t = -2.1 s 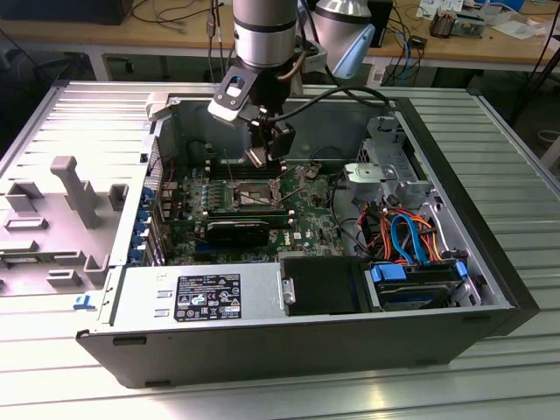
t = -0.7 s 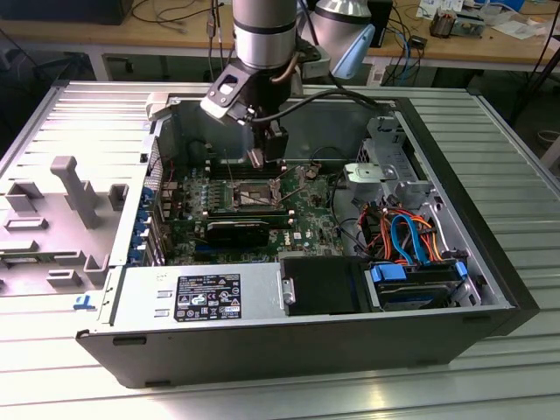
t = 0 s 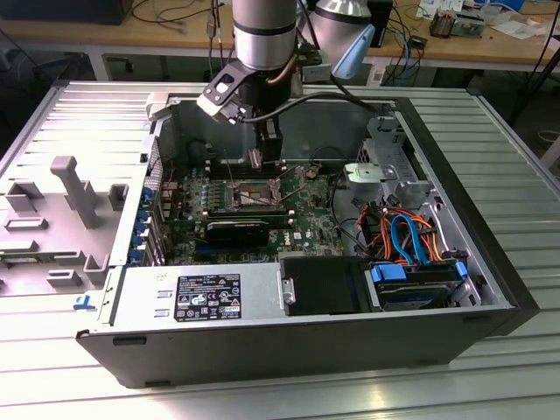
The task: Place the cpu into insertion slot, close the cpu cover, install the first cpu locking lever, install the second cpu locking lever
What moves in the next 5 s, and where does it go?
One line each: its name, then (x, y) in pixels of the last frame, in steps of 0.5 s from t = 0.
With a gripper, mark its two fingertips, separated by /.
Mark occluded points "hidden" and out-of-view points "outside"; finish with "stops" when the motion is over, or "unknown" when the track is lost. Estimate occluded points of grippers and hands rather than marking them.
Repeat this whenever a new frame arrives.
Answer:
silver CPU chip: (260, 158) (260, 160) (260, 162) (258, 166) (257, 171) stops
gripper: (267, 169)/(263, 152) (266, 171)/(263, 154) (265, 174)/(263, 157) (264, 177)/(262, 159) (262, 180)/(260, 162) stops

